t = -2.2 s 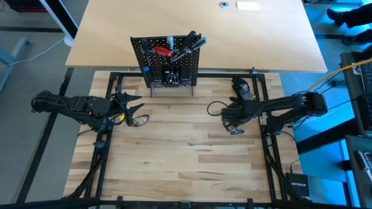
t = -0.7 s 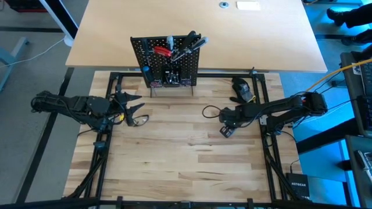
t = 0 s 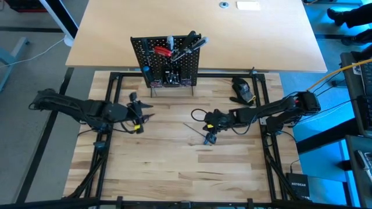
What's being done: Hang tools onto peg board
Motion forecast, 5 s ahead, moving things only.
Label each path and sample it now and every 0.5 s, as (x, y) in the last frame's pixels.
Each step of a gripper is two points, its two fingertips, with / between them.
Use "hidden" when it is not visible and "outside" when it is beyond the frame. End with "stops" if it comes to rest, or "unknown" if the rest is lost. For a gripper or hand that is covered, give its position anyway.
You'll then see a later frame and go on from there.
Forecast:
blue T-handle hex key: (198, 133) (199, 133) (198, 133) (197, 134) (195, 138) (194, 142) (193, 145) (192, 144) (192, 143) (191, 143) (187, 135)
robot's left gripper: (153, 106)/(154, 113) (158, 112)/(159, 119) (158, 113)/(160, 119) (160, 116)/(161, 122) (165, 124)/(166, 130) (175, 137)/(174, 143) (189, 140)/(189, 145) (198, 143)/(197, 148) (196, 143)/(196, 143) (195, 142)/(195, 142) (193, 137)/(193, 137)
robot's right gripper: (203, 129)/(203, 129) (203, 138)/(204, 133) (202, 137)/(203, 133) (203, 136)/(203, 136) (197, 140)/(197, 139) (192, 144)/(192, 143) (209, 140)/(210, 138) (212, 137)/(212, 136) stops

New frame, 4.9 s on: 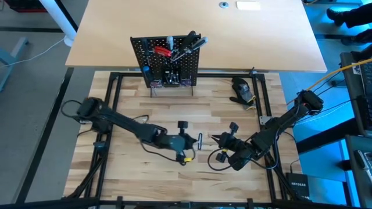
blue T-handle hex key: (190, 140) (176, 114) (171, 86) (163, 70) (154, 58) (156, 56) stops
robot's left gripper: (195, 139)/(195, 139) (180, 113)/(180, 113) (173, 84)/(173, 84) (165, 67)/(165, 67) (149, 56)/(149, 56) (156, 54)/(156, 54) (156, 53)/(156, 53) (156, 54)/(156, 54) stops
robot's right gripper: (212, 138)/(212, 137) (211, 134)/(211, 133) (207, 125)/(207, 124) (206, 124)/(207, 123) (206, 125)/(207, 124) (207, 121)/(208, 120) stops

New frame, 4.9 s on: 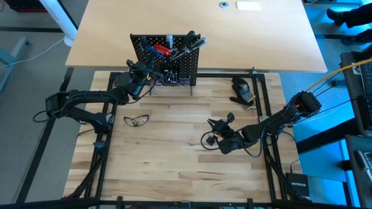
safety glasses: (136, 121) (136, 121) (136, 121) (136, 121) (136, 121) (136, 121) (136, 121) (137, 121) (149, 123) (160, 129) (167, 137)
robot's left gripper: (154, 55)/(154, 55) (154, 56)/(155, 57) (155, 61)/(159, 63) (155, 67)/(159, 70) (153, 85)/(157, 91) (141, 122)/(143, 129) (139, 118)/(141, 124) (140, 120)/(143, 125) (150, 126)/(150, 127) (163, 140)/(163, 140) (170, 146)/(170, 146)
robot's right gripper: (207, 121)/(208, 120) (207, 121)/(208, 120) (207, 121)/(208, 120) (207, 123)/(207, 122) (206, 124)/(207, 123) (203, 129)/(204, 128) (202, 130)/(203, 129) (202, 130)/(203, 129) (202, 131)/(203, 130) (192, 125)/(192, 124) (176, 138)/(176, 138)

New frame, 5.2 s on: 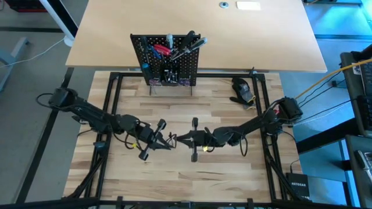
safety glasses: (170, 140) (171, 137) (172, 134) (170, 130) (168, 126) (165, 122) (164, 121) (163, 122) (163, 124) (167, 119) (171, 115)
robot's left gripper: (171, 148)/(171, 148) (174, 150)/(174, 150) (175, 144)/(175, 144) (171, 140)/(171, 140) (167, 130)/(167, 131) (167, 131)/(167, 131) (166, 130)/(166, 131) (166, 131)/(166, 131) (166, 128)/(165, 133) (158, 128)/(156, 134) (154, 126)/(153, 132)
robot's right gripper: (174, 139)/(174, 139) (177, 130)/(177, 130) (184, 132)/(184, 131) (189, 130)/(191, 126) (180, 150)/(180, 142) (178, 140)/(180, 132) (169, 135)/(170, 127) (164, 132)/(164, 130) (164, 135)/(164, 133) (167, 134)/(168, 132) (170, 132)/(169, 130)

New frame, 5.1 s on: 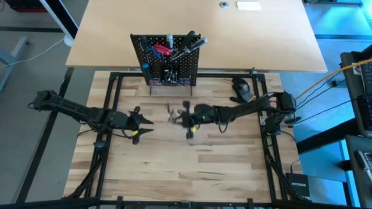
safety glasses: (172, 114) (172, 106) (171, 98) (169, 92) (169, 91) (168, 92) (165, 104) (163, 117) (163, 124) (162, 126) (163, 122)
robot's left gripper: (153, 124)/(153, 130) (153, 112)/(154, 118) (154, 111)/(155, 117) (154, 112)/(155, 117) (154, 112)/(155, 117) (154, 112)/(155, 117) (154, 112)/(155, 117) (155, 109)/(156, 115) (157, 114)/(157, 122) (162, 114)/(163, 122) (154, 101)/(157, 109)
robot's right gripper: (171, 124)/(171, 123) (173, 107)/(173, 105) (172, 106)/(172, 105) (168, 98)/(168, 97) (168, 97)/(168, 96) (168, 96)/(169, 95) (164, 111)/(164, 110) (164, 121)/(163, 120) (164, 133)/(163, 131) stops

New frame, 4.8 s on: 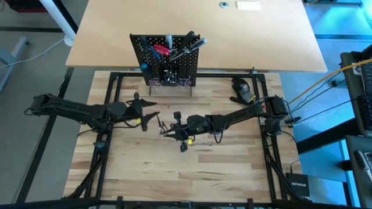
safety glasses: (163, 125) (164, 116) (166, 108) (167, 99) (166, 98) (167, 94) (166, 96) (162, 110) (160, 113) stops
robot's left gripper: (157, 104)/(160, 112) (149, 108)/(151, 115) (149, 116)/(150, 123) (148, 114)/(150, 122) (148, 113)/(150, 120) (148, 113)/(150, 120) (148, 113)/(150, 120) (148, 105)/(151, 112) (151, 106)/(152, 113) (151, 103)/(152, 110) (154, 101)/(155, 108)
robot's right gripper: (164, 135)/(163, 133) (164, 128)/(164, 127) (166, 116)/(166, 114) (165, 107)/(165, 105) (164, 106)/(165, 105) (166, 102)/(166, 100) (165, 103)/(165, 101) (162, 116)/(162, 114) (161, 121)/(161, 119) stops

